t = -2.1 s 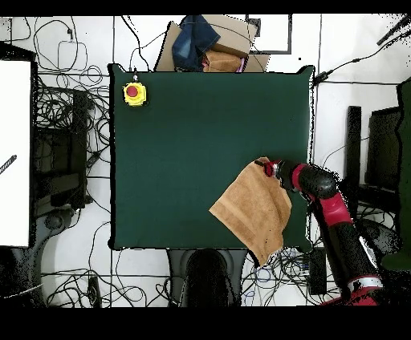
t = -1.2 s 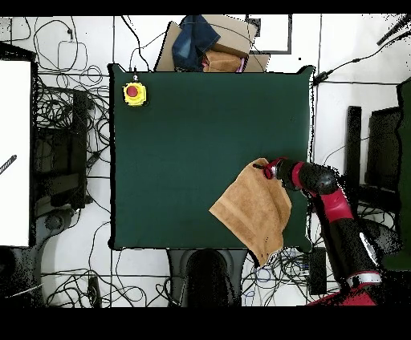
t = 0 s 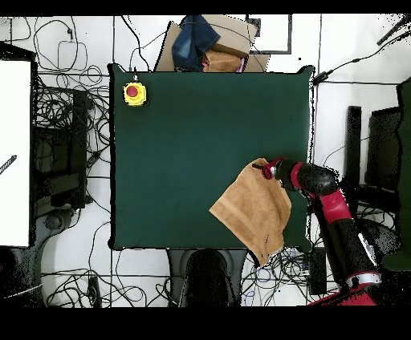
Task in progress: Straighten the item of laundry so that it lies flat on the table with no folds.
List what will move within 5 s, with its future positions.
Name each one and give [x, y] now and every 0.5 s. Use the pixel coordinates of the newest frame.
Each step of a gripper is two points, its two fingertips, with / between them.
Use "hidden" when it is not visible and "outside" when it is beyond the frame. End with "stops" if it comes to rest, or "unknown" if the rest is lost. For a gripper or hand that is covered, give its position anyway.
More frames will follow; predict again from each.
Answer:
tan towel: [256, 209] [256, 209] [256, 209] [256, 209] [255, 208] [254, 203] [253, 196] [251, 190] [251, 188] [250, 186] [248, 183]
gripper: [255, 164]/[262, 160] [256, 163]/[262, 160] [259, 161]/[259, 161] [259, 161]/[259, 161] [257, 159]/[257, 159] [251, 154]/[251, 154] [244, 148]/[244, 148] [234, 143]/[234, 143] [233, 143]/[233, 143] [231, 142]/[231, 142] [223, 139]/[223, 139]

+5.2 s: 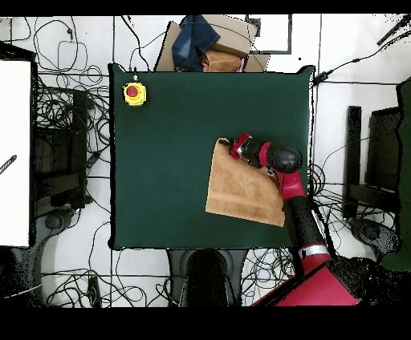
tan towel: [247, 182] [246, 181] [243, 180] [239, 180] [238, 180] [240, 182] [243, 184] stops
gripper: [221, 140]/[221, 140] [218, 140]/[218, 140] [214, 140]/[214, 140] [206, 141]/[206, 141] [207, 143]/[207, 143] [219, 147]/[219, 147] [225, 155]/[225, 155] [229, 157]/[229, 157] [228, 159]/[228, 159] [224, 157]/[224, 157] [215, 152]/[215, 152]

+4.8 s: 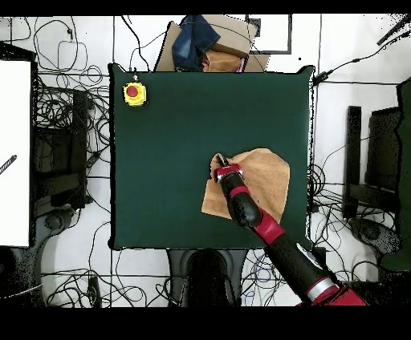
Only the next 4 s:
tan towel: [246, 187] [242, 184] [239, 182] [239, 180] [234, 176] [230, 172] [226, 170] stops
gripper: [219, 154]/[219, 154] [209, 147]/[209, 147] [207, 144]/[207, 144] [205, 143]/[205, 143] [202, 139]/[202, 139] [198, 135]/[198, 135] [183, 144]/[183, 144] [189, 143]/[189, 143] [194, 144]/[194, 144]

